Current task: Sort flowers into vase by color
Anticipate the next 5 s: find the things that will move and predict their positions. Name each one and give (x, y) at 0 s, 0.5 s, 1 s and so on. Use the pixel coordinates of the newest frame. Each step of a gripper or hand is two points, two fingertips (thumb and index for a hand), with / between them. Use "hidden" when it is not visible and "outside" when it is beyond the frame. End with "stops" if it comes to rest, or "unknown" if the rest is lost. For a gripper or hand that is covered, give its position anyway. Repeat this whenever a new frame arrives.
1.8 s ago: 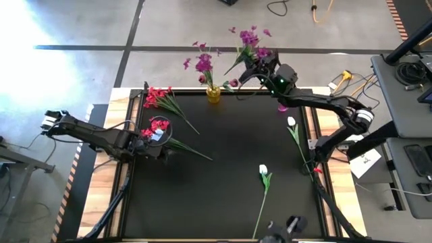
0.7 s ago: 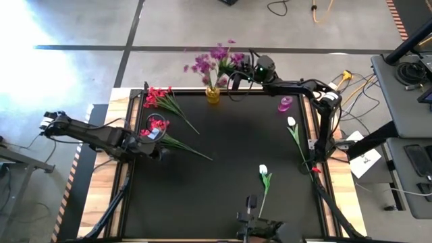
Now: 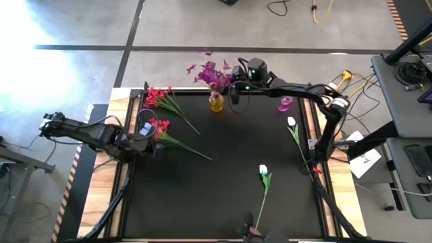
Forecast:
white tulip: (298, 142) (298, 142) (298, 142) (298, 143) (289, 120) (292, 85) (294, 75) (291, 82) (293, 89) (296, 97) (296, 102)
left gripper: (162, 148)/(163, 143) (163, 146)/(164, 141) (164, 143)/(165, 137) (164, 143)/(165, 137) (166, 144)/(167, 137) (168, 146)/(170, 139) (170, 147)/(171, 139) (170, 147)/(171, 140) (170, 146)/(171, 138) (170, 147)/(171, 140) (170, 141)/(172, 135)
right gripper: (221, 88)/(223, 80) (248, 100)/(255, 90) (285, 128)/(298, 125) (291, 132)/(297, 130) (285, 110)/(288, 108) (290, 81)/(293, 80) (293, 74)/(296, 73) (289, 83)/(292, 81) (290, 91)/(296, 87) (291, 100)/(297, 93) (293, 104)/(298, 96)

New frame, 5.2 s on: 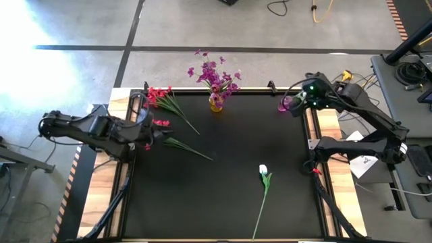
white tulip: (296, 103) (296, 99) (279, 93) stops
white tulip: (263, 194) (263, 194) (263, 194) (263, 194) (263, 194) (249, 175) (273, 116) (296, 56) (293, 63) (289, 68) (291, 70)
left gripper: (171, 136)/(173, 130) (166, 134)/(168, 128) (165, 140)/(167, 133) (168, 140)/(169, 135) (159, 143)/(161, 135) (161, 144)/(163, 136) (173, 136)/(174, 128) (185, 127)/(186, 120) (191, 127)/(190, 120) (186, 137)/(184, 129) (172, 147)/(178, 136)
right gripper: (294, 104)/(299, 97) (294, 110)/(298, 100) (271, 138)/(274, 125) (257, 178)/(270, 177) (265, 182)/(269, 182) (248, 167)/(252, 167) (272, 111)/(276, 111) (296, 54)/(299, 54) (293, 59)/(296, 59) (288, 65)/(291, 65) (291, 68)/(295, 68)

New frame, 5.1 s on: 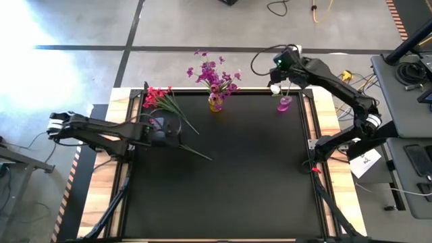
white tulip: (292, 71) (304, 77) (304, 78) (306, 76) stops
red flower bunch: (169, 139) (169, 139) (169, 139) (170, 124) (172, 110) (182, 108) (195, 108) (207, 101) (227, 91) (283, 81) (301, 74)
left gripper: (169, 148)/(177, 137) (167, 148)/(175, 136) (169, 144)/(171, 140) (174, 131)/(175, 128) (179, 118)/(179, 115) (187, 121)/(187, 118) (196, 123)/(195, 119) (194, 121)/(193, 112) (189, 124)/(187, 108) (192, 131)/(189, 118) (196, 134)/(193, 122)
right gripper: (292, 68)/(296, 68) (300, 70)/(313, 69) (296, 72)/(309, 63) (264, 92)/(275, 80) (232, 113)/(240, 96) (204, 129)/(212, 110) (197, 129)/(201, 119) (205, 120)/(206, 116) (223, 109)/(225, 106) (277, 96)/(280, 94) (296, 85)/(299, 85)

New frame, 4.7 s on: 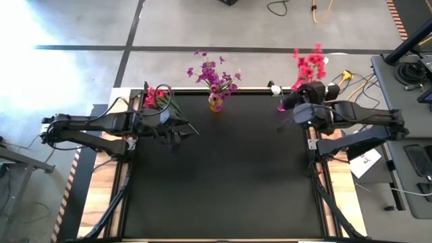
red flower bunch: (306, 77) (297, 72) (295, 70) (288, 73) (284, 76) stops
red flower bunch: (167, 105) (167, 105) (167, 105) (167, 105) (167, 105) (167, 105) (168, 105) (168, 105) (169, 102) (166, 109) (168, 121)
left gripper: (194, 134)/(190, 122) (198, 134)/(194, 122) (197, 133)/(193, 122) (188, 128)/(187, 116) (175, 120)/(181, 107) (170, 115)/(178, 104) (170, 112)/(175, 104) (170, 109)/(173, 106) (169, 102)/(172, 100) (166, 110)/(167, 107) (172, 129)/(173, 126)
right gripper: (299, 91)/(302, 90) (294, 82)/(298, 81) (293, 80)/(296, 79) (287, 82)/(291, 80) (285, 83)/(293, 79) (287, 84)/(302, 76) (288, 90)/(301, 79) (287, 97)/(296, 84) (259, 109)/(268, 94) (228, 149)/(233, 130) (194, 156)/(200, 136)

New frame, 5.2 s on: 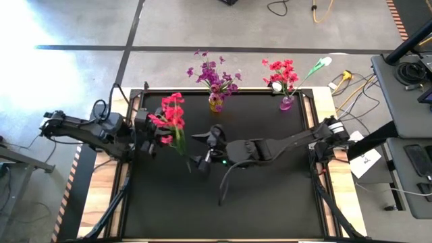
red flower bunch: (173, 126) (177, 125) (182, 122) (236, 88) (295, 57) (302, 59) (304, 60) (305, 61) (304, 64) (297, 71) (292, 71)
left gripper: (178, 136)/(178, 132) (182, 136)/(182, 133) (181, 135)/(180, 123) (175, 132)/(174, 120) (179, 130)/(177, 121) (188, 127)/(185, 119) (191, 121)/(186, 113) (190, 117)/(185, 110) (190, 117)/(185, 109) (181, 105)/(175, 97) (176, 106)/(171, 98)
right gripper: (185, 156)/(191, 136) (182, 149)/(188, 132) (187, 141)/(189, 135) (236, 107)/(238, 104) (290, 77)/(292, 74) (299, 74)/(302, 72) (301, 73)/(304, 71) (301, 73)/(304, 72) (300, 76)/(303, 74) (293, 83)/(297, 81) (291, 87)/(299, 82)

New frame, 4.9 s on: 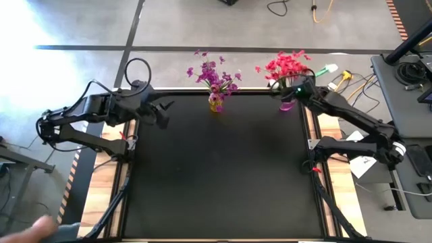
left gripper: (174, 102)/(168, 94) (185, 124)/(182, 115) (186, 130)/(184, 127) (185, 140)/(185, 138) (187, 135)/(187, 133) (180, 135)/(180, 133) (172, 138)/(172, 136) (170, 141)/(170, 139) stops
right gripper: (290, 85)/(296, 82) (297, 92)/(308, 82) (272, 110)/(279, 101) (274, 128)/(276, 124) (276, 139)/(277, 136) (281, 146)/(281, 143) (286, 151)/(286, 149) (282, 156)/(282, 154) (275, 159)/(275, 157) stops
hand on the left: (47, 217)/(55, 224) (72, 202)/(77, 209) outside (104, 77)/(109, 83) (127, 70)/(129, 77) (152, 65)/(151, 72) (176, 60)/(173, 66) (173, 38)/(170, 43) (165, 11)/(162, 15) outside outside
hand on the right: outside outside outside outside outside outside outside outside (238, 10)/(240, 14) (192, 8)/(195, 11) (158, 14)/(161, 17)

